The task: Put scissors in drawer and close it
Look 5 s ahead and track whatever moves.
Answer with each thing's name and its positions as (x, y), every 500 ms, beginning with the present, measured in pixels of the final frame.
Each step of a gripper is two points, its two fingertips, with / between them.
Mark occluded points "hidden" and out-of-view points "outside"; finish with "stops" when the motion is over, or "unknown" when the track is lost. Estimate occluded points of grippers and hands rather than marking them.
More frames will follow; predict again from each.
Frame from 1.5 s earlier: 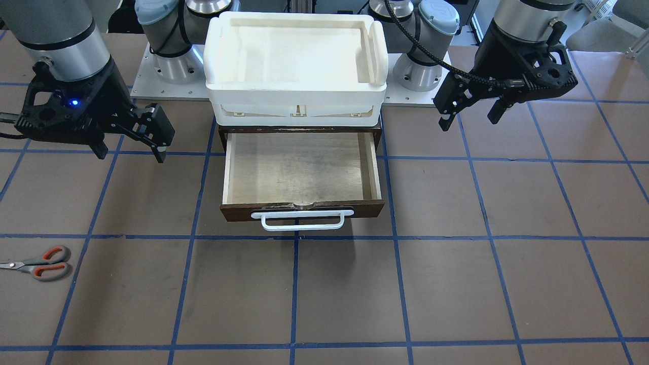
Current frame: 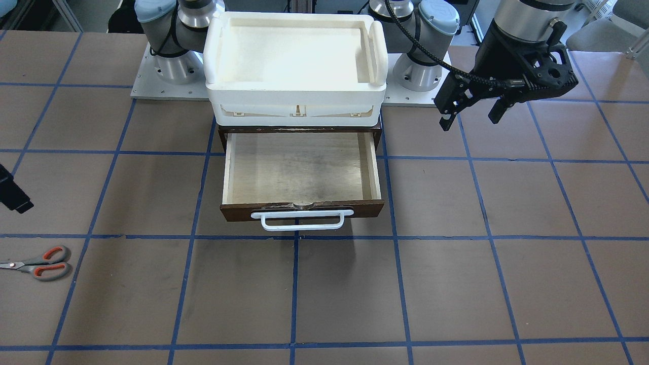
robot's right gripper: (23, 207)/outside outside outside (10, 274)/(19, 239) (24, 280)/(29, 248) (23, 283)/(27, 253) (21, 284)/(26, 256) (21, 283)/(25, 258) (25, 280)/(28, 262) stops

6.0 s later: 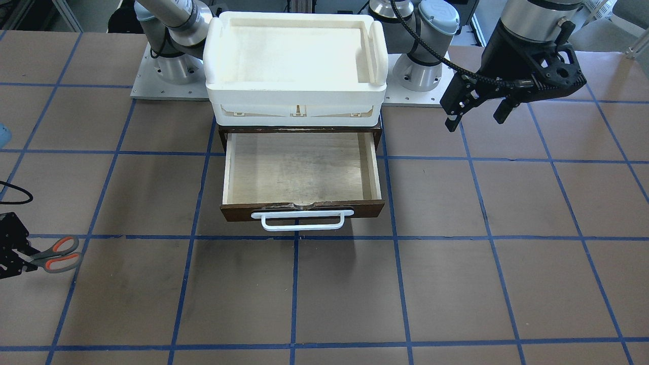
orange and grey scissors: (37, 259) (124, 215) (210, 172) (269, 162) (304, 169) (308, 175) (308, 188) stops
robot's left gripper: (498, 118)/(452, 127) (499, 119)/(453, 127) (499, 118)/(453, 127) (498, 119)/(453, 128) (494, 120)/(449, 128) (491, 122)/(446, 130) (490, 123)/(445, 131) (491, 136)/(446, 143) (485, 169)/(434, 170) (434, 221)/(384, 217) (394, 256)/(348, 251)
robot's right gripper: (35, 264)/(38, 251) (76, 224)/(79, 210) (186, 180)/(186, 168) (271, 165)/(270, 153) (304, 178)/(303, 167) (305, 182)/(304, 170) (304, 189)/(300, 162) (253, 190)/(241, 167) (176, 168)/(144, 141) (178, 144)/(125, 136) (188, 143)/(136, 139)

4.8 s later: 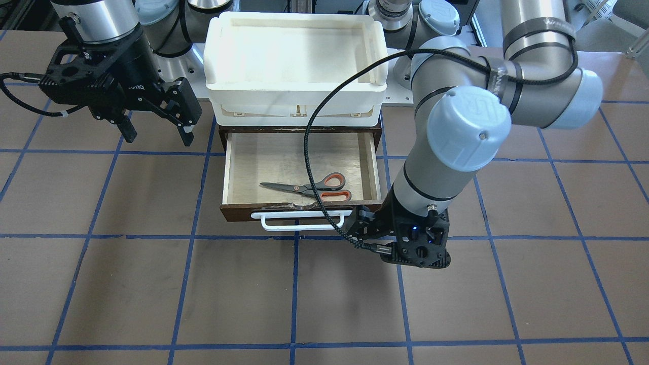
orange and grey scissors: (308, 189) (308, 189) (308, 189) (308, 189) (308, 189) (308, 186) (308, 176) (308, 172) (308, 172) (308, 171) (308, 163)
wooden drawer with white handle: (301, 178) (301, 178) (301, 178) (301, 178) (301, 178) (301, 176) (301, 167) (301, 163) (301, 163) (301, 163) (301, 157)
robot's left gripper: (407, 247)/(359, 242) (373, 260)/(329, 256) (358, 247)/(316, 243) (358, 233)/(316, 229) (359, 223)/(318, 219) (360, 206)/(318, 204) (357, 188)/(315, 191) (359, 193)/(317, 197) (355, 221)/(313, 224) (354, 211)/(316, 214) (353, 199)/(314, 203)
robot's right gripper: (188, 143)/(135, 139) (192, 142)/(141, 138) (193, 146)/(145, 141) (187, 120)/(135, 119) (188, 114)/(135, 117) (188, 116)/(135, 119) (180, 129)/(124, 133) (178, 135)/(121, 139) stops

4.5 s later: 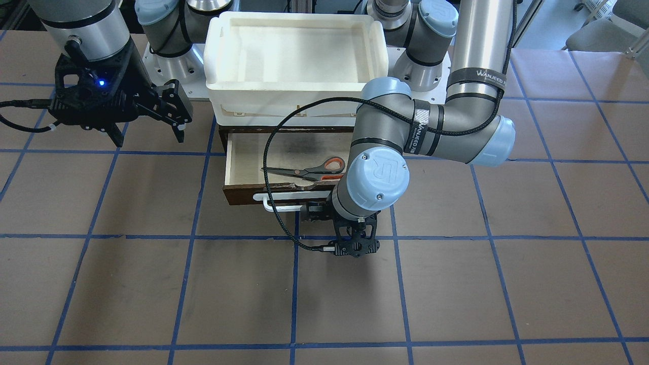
orange and grey scissors: (308, 171) (308, 163) (307, 154) hidden hidden hidden hidden hidden hidden hidden hidden
wooden drawer with white handle: (301, 163) (301, 156) (301, 149) (301, 144) (301, 139) (301, 135) stops
robot's left gripper: (354, 210)/(315, 214) (353, 198)/(314, 202) (355, 183)/(316, 187) (355, 173)/(317, 179) (358, 159)/(320, 167) (358, 147)/(321, 155) (358, 137)/(322, 148) (361, 141)/(323, 153) (385, 182)/(342, 190) (453, 197)/(401, 197) (496, 144)/(441, 146)

